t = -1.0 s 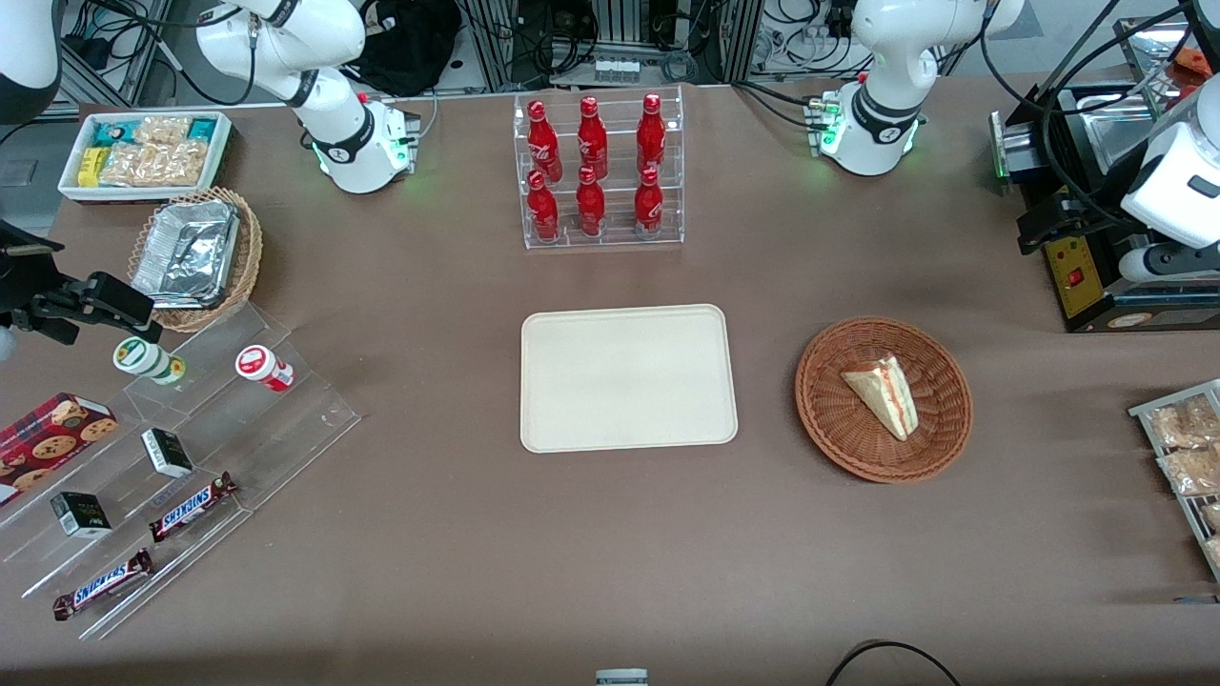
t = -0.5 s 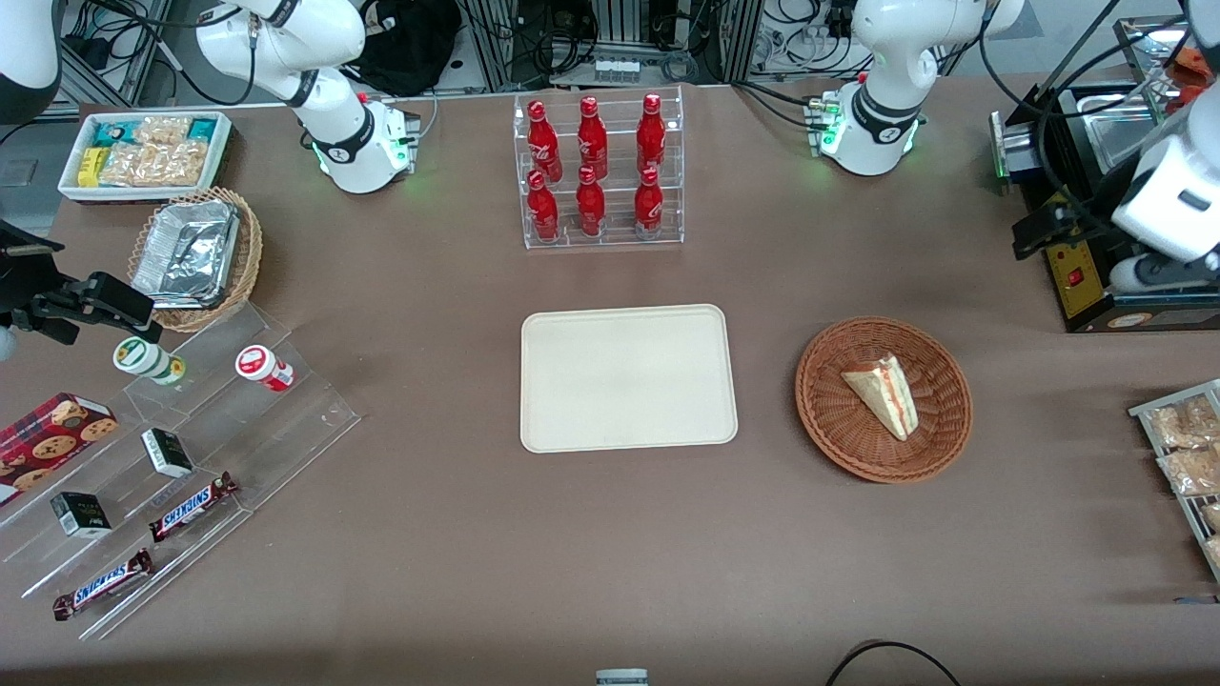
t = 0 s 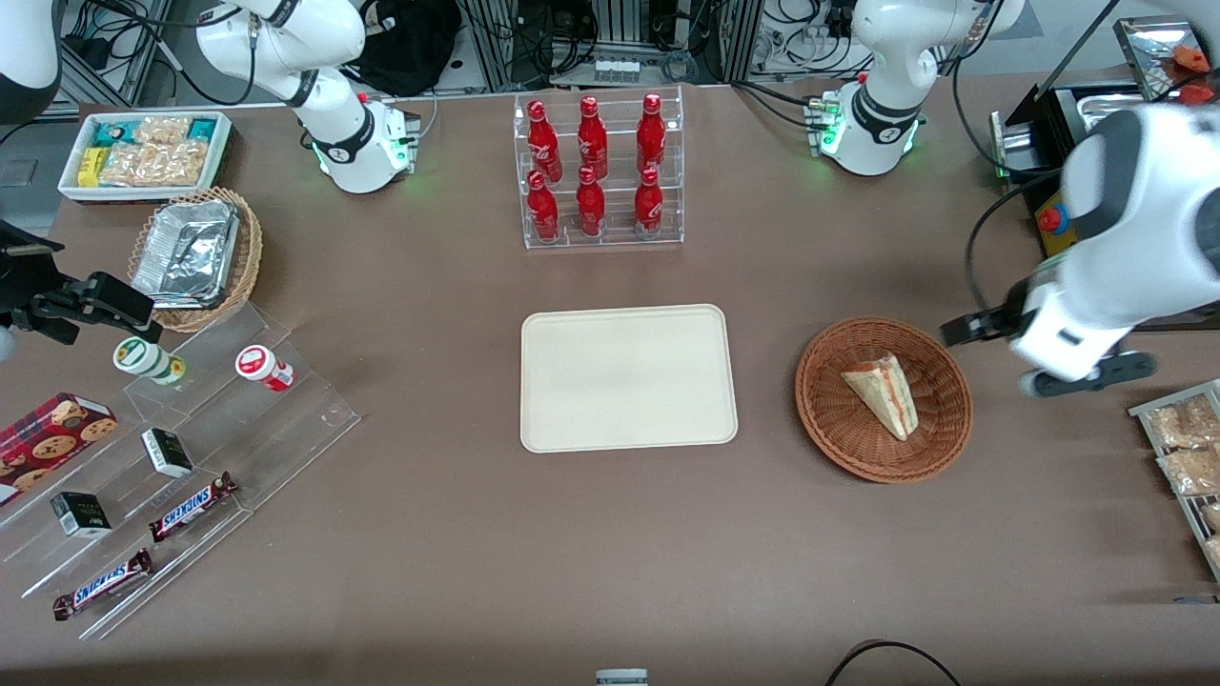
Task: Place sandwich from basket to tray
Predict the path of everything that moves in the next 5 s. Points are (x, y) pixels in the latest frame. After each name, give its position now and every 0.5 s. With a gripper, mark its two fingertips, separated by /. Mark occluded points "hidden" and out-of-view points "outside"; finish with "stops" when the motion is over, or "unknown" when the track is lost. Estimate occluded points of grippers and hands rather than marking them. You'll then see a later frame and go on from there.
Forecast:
triangular sandwich: (883, 394) (883, 394) (884, 395) (886, 400) (848, 400) (763, 391) (678, 382) (636, 376) (630, 371) stops
gripper: (950, 339)/(1015, 325) (891, 382)/(937, 352) (869, 379)/(909, 350) (866, 384)/(893, 365) (893, 377)/(901, 371) (793, 353)/(803, 349) (672, 343)/(680, 342) (632, 344)/(640, 343) (620, 341)/(638, 340) (623, 340)/(678, 330) (758, 335)/(816, 305)

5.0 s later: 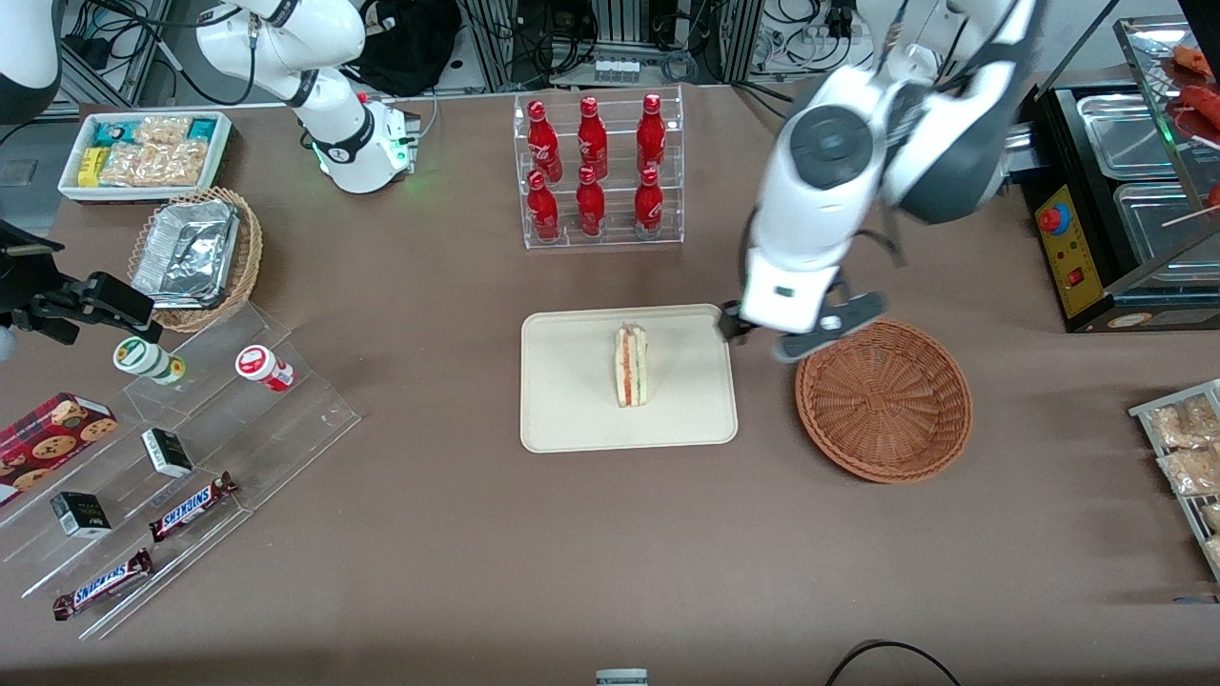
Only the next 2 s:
gripper: (745, 338)/(802, 309) (914, 267)/(983, 240) (995, 228)/(1072, 218) (1006, 248)/(1087, 241) (1026, 247)/(1108, 241)

